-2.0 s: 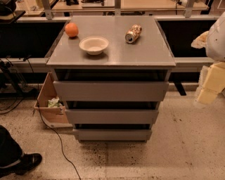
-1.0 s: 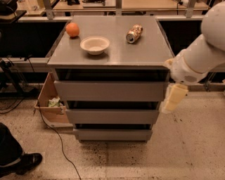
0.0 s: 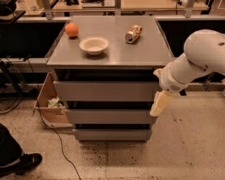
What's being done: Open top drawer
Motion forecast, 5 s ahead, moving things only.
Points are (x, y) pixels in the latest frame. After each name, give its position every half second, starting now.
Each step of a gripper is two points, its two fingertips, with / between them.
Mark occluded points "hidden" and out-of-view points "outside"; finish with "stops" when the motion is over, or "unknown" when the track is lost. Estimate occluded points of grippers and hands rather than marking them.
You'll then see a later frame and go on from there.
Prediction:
grey top drawer: (111, 86) (111, 86) (111, 86) (111, 86) (111, 86) (111, 87) (111, 89) (111, 92) (111, 94) (111, 97) (111, 102)
robot gripper with yellow fingers: (154, 72)/(153, 115) (147, 75)/(144, 113) (140, 77)/(136, 112) (138, 77)/(132, 109) (137, 79)/(130, 103) (135, 82)/(131, 96) (134, 87)/(132, 97) (134, 92)/(132, 102) (140, 94)/(138, 120) (146, 98)/(145, 134) (147, 109)/(146, 132)

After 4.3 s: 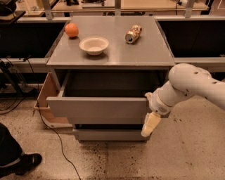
grey top drawer: (111, 95) (111, 100) (111, 104) (111, 106) (111, 107) (111, 107) (111, 107) (111, 107) (111, 107) (111, 110) (111, 111)
robot gripper with yellow fingers: (146, 95)/(144, 135) (147, 105)/(145, 133) (146, 117)/(146, 130) (145, 105)/(147, 134) (144, 101)/(146, 124) (143, 99)/(144, 107) (142, 102)/(143, 105) (141, 109)/(143, 112) (142, 118)/(144, 120) (148, 122)/(149, 125) (149, 121)/(152, 123)

